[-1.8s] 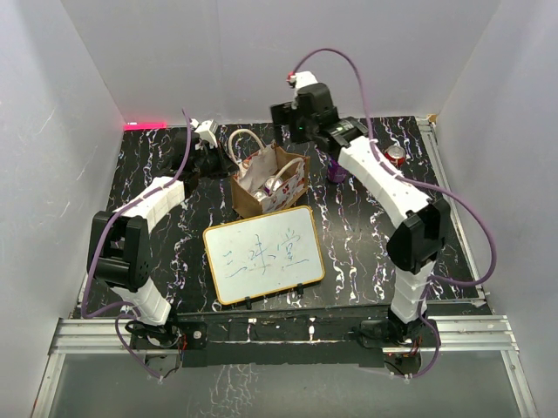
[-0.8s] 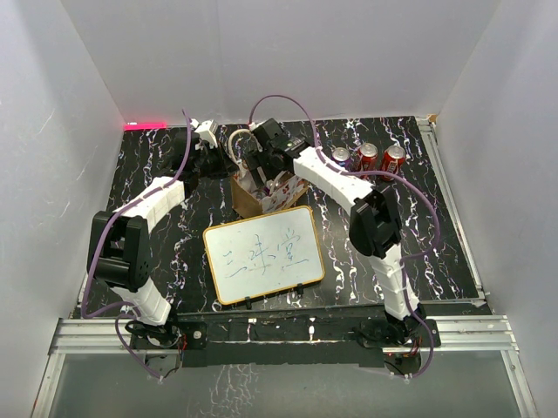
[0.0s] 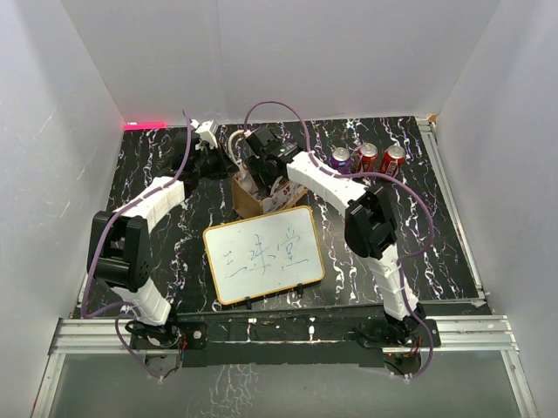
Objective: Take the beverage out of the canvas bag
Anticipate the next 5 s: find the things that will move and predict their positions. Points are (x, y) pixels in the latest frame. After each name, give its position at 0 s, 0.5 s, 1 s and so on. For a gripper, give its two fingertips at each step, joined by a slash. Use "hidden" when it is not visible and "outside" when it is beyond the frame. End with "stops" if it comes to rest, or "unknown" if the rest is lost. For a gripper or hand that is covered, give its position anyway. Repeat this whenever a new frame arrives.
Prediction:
purple soda can: hidden hidden hidden (273, 190) (272, 187) (271, 186) (271, 186) (271, 186) (265, 158) (338, 126) (356, 183)
robot's right gripper: (265, 186)/(282, 177) (265, 188)/(284, 178) (267, 188)/(284, 180) (265, 184)/(281, 176) (263, 177)/(279, 169) (258, 181)/(281, 170) (261, 186)/(285, 176) (263, 184)/(281, 176) (258, 151)/(279, 146) (338, 114)/(359, 120) (353, 179)/(375, 182)

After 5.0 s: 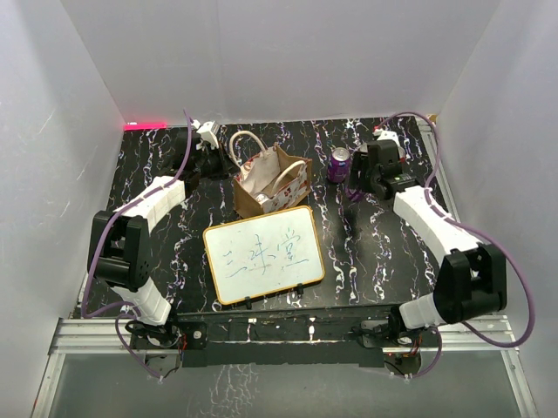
purple soda can: (357, 187) (349, 191) (346, 189) stops
robot's right gripper: (353, 180)/(375, 183) (344, 185)/(365, 185) (338, 182)/(359, 182) (333, 176)/(360, 175) (316, 152)/(346, 150) (263, 158)/(291, 147) (274, 183)/(299, 167) (278, 193)/(301, 177) (282, 190)/(294, 182) (281, 176)/(285, 175) (275, 166)/(283, 164)

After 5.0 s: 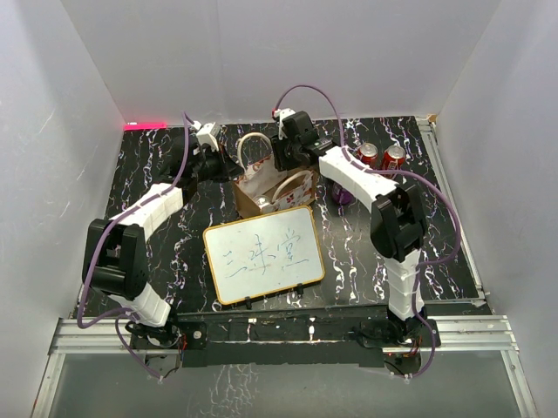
patterned canvas bag: (276, 183) (273, 180) (271, 178) (270, 178) (269, 179) (273, 178) (281, 176) (282, 174) stops
purple soda can: (263, 206) (263, 201) (262, 198) hidden hidden hidden hidden (272, 161) (280, 142) (315, 131) (345, 160)
robot's left gripper: (243, 169)/(244, 169) (245, 161)/(246, 161) (245, 153)/(246, 153) (246, 154)/(246, 154) (245, 155)/(246, 155) (243, 158)/(244, 158) (240, 168)/(240, 168) (238, 172)/(238, 172) stops
robot's right gripper: (275, 166)/(283, 164) (280, 187)/(297, 180) (275, 187)/(297, 178) (257, 187)/(280, 180) (248, 204)/(272, 197) (251, 197)/(269, 191) (273, 170)/(290, 172) (267, 156)/(282, 160) (266, 142)/(282, 146) (330, 114)/(350, 117) (373, 187)/(396, 192)

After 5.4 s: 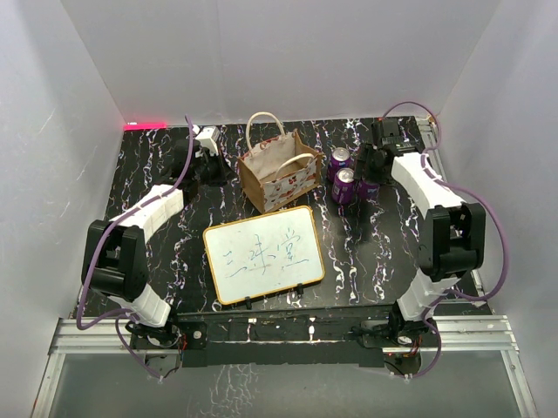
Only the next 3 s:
robot's left gripper: (235, 174)/(236, 174) (235, 174)/(236, 174) (235, 174)/(236, 174) (235, 173)/(235, 173) (226, 164)/(226, 164) (185, 143)/(211, 142) (136, 153)/(170, 157)
robot's right gripper: (359, 179)/(381, 184) (364, 181)/(385, 186) (362, 185)/(382, 190) (358, 176)/(386, 183) (321, 168)/(353, 167) (352, 168)/(388, 160) (400, 162)/(441, 155)

